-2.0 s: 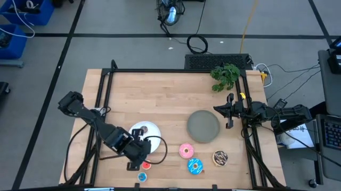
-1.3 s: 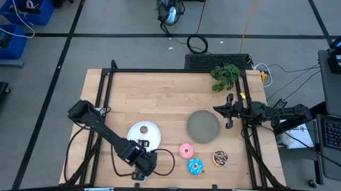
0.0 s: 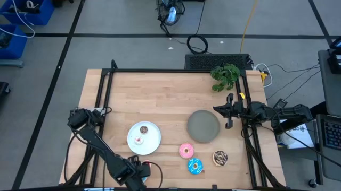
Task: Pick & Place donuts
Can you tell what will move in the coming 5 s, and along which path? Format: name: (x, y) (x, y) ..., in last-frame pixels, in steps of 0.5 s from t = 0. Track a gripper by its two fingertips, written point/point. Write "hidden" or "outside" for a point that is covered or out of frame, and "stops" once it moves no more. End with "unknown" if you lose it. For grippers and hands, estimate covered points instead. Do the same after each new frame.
small blue frosted pastry: (142, 177) hidden hidden hidden hidden (144, 170) (143, 160) (144, 148) (146, 144) hidden hidden
robot's left gripper: (141, 172)/(143, 185) (141, 170)/(143, 184) (143, 171)/(145, 185) (142, 171)/(144, 185) (142, 172)/(144, 181) (143, 174)/(143, 181) (145, 154)/(145, 161) (146, 146)/(146, 152) (149, 140)/(150, 146) (152, 129)/(153, 135) (155, 130)/(155, 136)

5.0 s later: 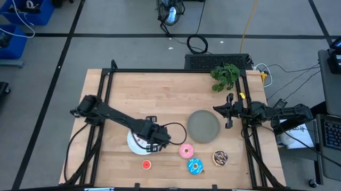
robot's left gripper: (155, 130)/(155, 136) (153, 133)/(153, 139) (151, 132)/(151, 141) (148, 128)/(149, 139) (137, 137)/(138, 143) (139, 144)/(139, 145) (141, 144)/(141, 145) (148, 151)/(148, 151) (151, 155)/(148, 164) (153, 159)/(149, 171) (152, 161)/(148, 172)

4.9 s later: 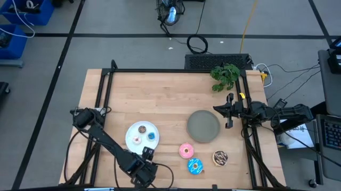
robot's left gripper: (152, 161)/(147, 172) (152, 161)/(148, 172) (152, 161)/(148, 172) (149, 160)/(146, 171) (150, 160)/(146, 171) (150, 160)/(146, 171) (150, 163)/(148, 169) (148, 158)/(146, 166) (143, 141)/(142, 148) (140, 139)/(140, 146) (140, 138)/(140, 146)

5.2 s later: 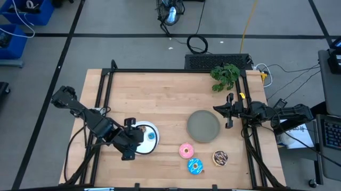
small red frosted pastry: (137, 143) hidden hidden hidden hidden hidden hidden (146, 148) stops
robot's left gripper: (141, 137)/(141, 144) (143, 138)/(143, 145) (146, 142)/(145, 148) (147, 143)/(145, 150) (149, 142)/(147, 152) (147, 139)/(146, 152) (129, 126)/(129, 127) (124, 104)/(124, 104) (125, 105)/(125, 105) (132, 116)/(132, 116) (133, 112)/(133, 112)

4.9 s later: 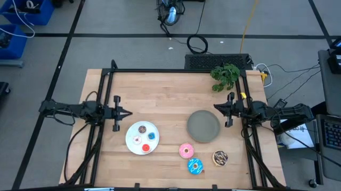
chocolate striped donut: (220, 158) (220, 158) hidden hidden hidden hidden hidden hidden (217, 149) (215, 136) (207, 122)
robot's right gripper: (214, 105)/(214, 105) (211, 105)/(211, 105) (207, 118)/(207, 118) (216, 144)/(216, 144) (218, 153)/(219, 149) (221, 156)/(222, 148) (221, 158)/(222, 150) (218, 156)/(218, 154) (217, 152)/(217, 151) (217, 133)/(217, 132) (209, 116)/(209, 116)

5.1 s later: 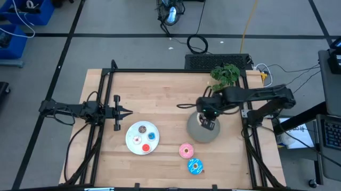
robot's right gripper: (206, 115)/(206, 114) (201, 117)/(201, 117) (203, 116)/(203, 116) (203, 117)/(203, 116) (204, 118)/(206, 115) (205, 119)/(208, 113) (208, 117)/(211, 112) (199, 132)/(199, 132) (185, 145)/(185, 145) (179, 143)/(179, 143) (180, 149)/(180, 141)

